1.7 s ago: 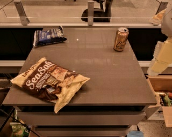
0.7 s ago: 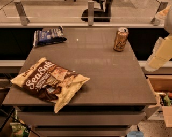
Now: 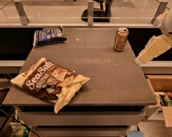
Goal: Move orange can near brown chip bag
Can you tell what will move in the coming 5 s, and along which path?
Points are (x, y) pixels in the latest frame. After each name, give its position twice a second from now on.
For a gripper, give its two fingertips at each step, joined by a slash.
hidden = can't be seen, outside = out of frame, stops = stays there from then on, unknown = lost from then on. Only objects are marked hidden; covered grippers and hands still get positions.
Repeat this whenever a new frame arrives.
robot gripper with yellow fingers: (138, 61)/(158, 18) (131, 58)/(159, 24) (129, 56)/(160, 24) (128, 54)/(160, 23) (127, 52)/(160, 24) (125, 50)/(157, 25) (123, 48)/(155, 26) (119, 46)/(150, 27) (116, 44)/(146, 28) (114, 44)/(143, 28) (113, 43)/(140, 29)

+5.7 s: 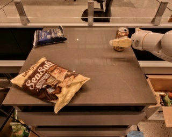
orange soda can: (121, 39) (121, 39) (121, 39) (120, 39) (120, 39) (118, 37) (117, 36) (115, 35) (110, 36) (104, 39) (98, 43)
robot gripper with yellow fingers: (111, 43)/(137, 29) (112, 41)/(132, 30) (113, 39)/(127, 31) (114, 37)/(124, 31) (114, 37)/(123, 31) (112, 35)/(121, 29) (111, 34)/(120, 27) (108, 33)/(118, 26) (103, 35)/(112, 27) (97, 38)/(107, 29) (91, 43)/(101, 33)

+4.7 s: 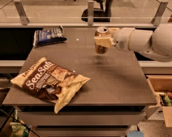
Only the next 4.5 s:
orange soda can: (102, 40) (96, 45) (91, 49) (87, 52) (83, 54) (82, 55) stops
robot gripper with yellow fingers: (95, 39)/(105, 30) (89, 44)/(98, 35) (84, 49)/(94, 39) (79, 51)/(89, 42) (76, 53)/(86, 44) (74, 55)/(84, 45) (74, 55)/(84, 46) (73, 55)/(84, 46) stops

